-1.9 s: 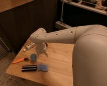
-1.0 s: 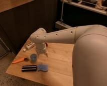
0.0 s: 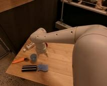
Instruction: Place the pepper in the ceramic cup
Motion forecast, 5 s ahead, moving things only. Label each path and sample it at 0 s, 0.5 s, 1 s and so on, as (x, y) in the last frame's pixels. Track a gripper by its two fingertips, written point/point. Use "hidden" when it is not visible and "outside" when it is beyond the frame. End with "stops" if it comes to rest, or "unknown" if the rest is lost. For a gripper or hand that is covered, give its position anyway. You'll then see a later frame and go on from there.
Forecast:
robot's right gripper: (37, 57)/(47, 55) (36, 58)/(46, 55) (25, 64)/(35, 58) (16, 64)/(26, 57) (10, 64)/(18, 56) (11, 61)/(19, 53) (11, 62)/(17, 54) (11, 64)/(15, 56) (11, 67)/(15, 59) (10, 69)/(13, 60) (8, 68)/(11, 59)

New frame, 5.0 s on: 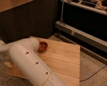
robot's right gripper: (8, 68)/(11, 59) (10, 65)/(12, 57) (14, 65)/(15, 57) (14, 65)/(16, 57) (14, 66)/(11, 58) (16, 69)/(11, 63) (17, 69)/(12, 64) (17, 68)/(12, 63) (17, 68)/(12, 64) (18, 69)/(13, 64) (17, 68)/(14, 65)

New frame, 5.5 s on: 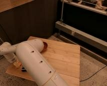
orange-handled scoop: (22, 63) (22, 61) (22, 61) (22, 61) (22, 60) (22, 59) (22, 58) (21, 57) (20, 56) (19, 56) (19, 56)
robot's right gripper: (17, 68)/(14, 65) (17, 66)/(14, 63) (17, 66)/(14, 63) (17, 66)/(14, 63) (15, 64)/(15, 63) (15, 63)/(15, 61) (13, 61)/(12, 59) (12, 59)/(11, 58) (11, 59)/(11, 58) stops

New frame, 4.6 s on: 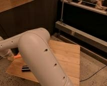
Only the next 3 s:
orange-handled scoop: (19, 56) (19, 56) (20, 56) (23, 56) (25, 56) (27, 56) (28, 56)
robot's right gripper: (11, 59)/(10, 57) (11, 59)/(10, 57) (11, 59)/(11, 57) (14, 58)/(14, 57) (16, 58)/(16, 56) (18, 58)/(17, 56) (19, 58)/(19, 56)

